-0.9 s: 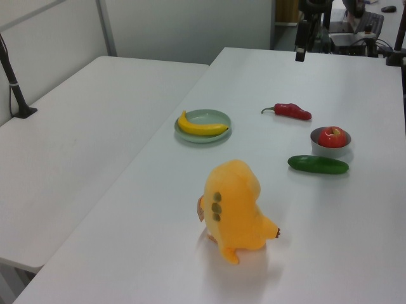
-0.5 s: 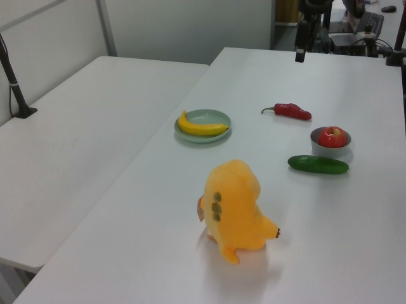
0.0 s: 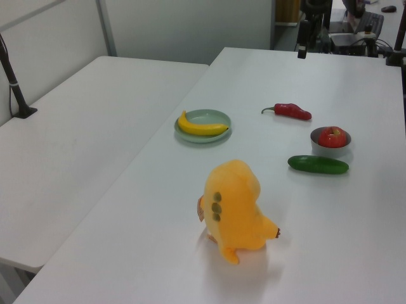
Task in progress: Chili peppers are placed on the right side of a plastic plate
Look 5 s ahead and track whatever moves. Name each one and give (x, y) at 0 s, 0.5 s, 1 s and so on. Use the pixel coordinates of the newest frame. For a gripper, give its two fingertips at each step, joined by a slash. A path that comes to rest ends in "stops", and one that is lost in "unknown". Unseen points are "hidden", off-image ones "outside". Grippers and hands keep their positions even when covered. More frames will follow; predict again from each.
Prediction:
red chili pepper: (290, 111) (290, 111) (290, 111) (290, 111) (290, 111) (284, 104) (263, 89) (236, 85) (223, 92) (221, 100) (219, 107)
gripper: (309, 49)/(301, 58) (301, 75)/(291, 85) (299, 93)/(290, 105) (298, 103)/(289, 116) (295, 108)/(291, 115) (294, 109)/(291, 114) (270, 89)/(267, 94) (240, 85)/(235, 88) (227, 96)/(223, 100) (225, 99)/(220, 103) (229, 99)/(217, 107)

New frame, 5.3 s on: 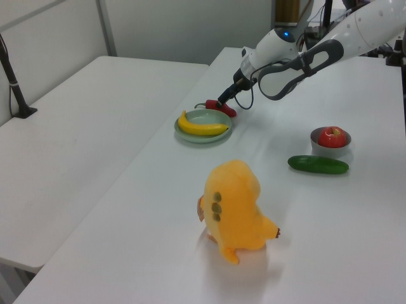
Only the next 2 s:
gripper: (229, 97)/(217, 106) (229, 76)/(217, 84) (259, 63)/(246, 71) (304, 44)/(290, 51) (304, 48)/(295, 56)

